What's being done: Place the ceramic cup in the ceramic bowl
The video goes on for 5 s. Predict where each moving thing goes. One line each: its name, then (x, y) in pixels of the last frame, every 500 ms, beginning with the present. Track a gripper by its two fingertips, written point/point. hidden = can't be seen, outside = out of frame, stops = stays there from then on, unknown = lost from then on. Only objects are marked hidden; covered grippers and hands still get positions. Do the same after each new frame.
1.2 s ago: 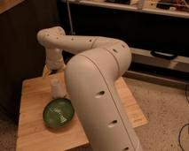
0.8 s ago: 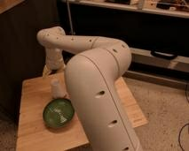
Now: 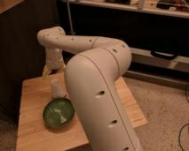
white ceramic cup: (57, 89) (57, 89) (57, 89) (57, 89) (57, 89) (57, 89) (57, 89) (56, 86) (53, 82) (51, 78) (50, 77)
robot's right gripper: (45, 79)/(66, 75) (45, 79)/(66, 75) (45, 79)/(66, 75) (45, 79)/(66, 75) (44, 81)/(64, 77) (42, 85)/(62, 80) (43, 89)/(62, 83) (48, 89)/(57, 86) (52, 87)/(53, 87) (50, 76)/(51, 75) (49, 65)/(51, 64)

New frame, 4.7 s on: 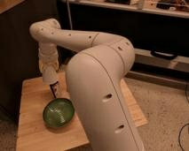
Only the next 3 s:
white ceramic cup: (50, 74) (51, 80) (52, 85) (54, 99) (55, 113) (56, 113) (57, 113)
robot's right gripper: (49, 69)/(50, 69) (52, 64)/(54, 64) (52, 77)/(54, 76) (55, 98)/(57, 98) (53, 108)/(57, 106) (46, 111)/(63, 105) (46, 110)/(66, 103)

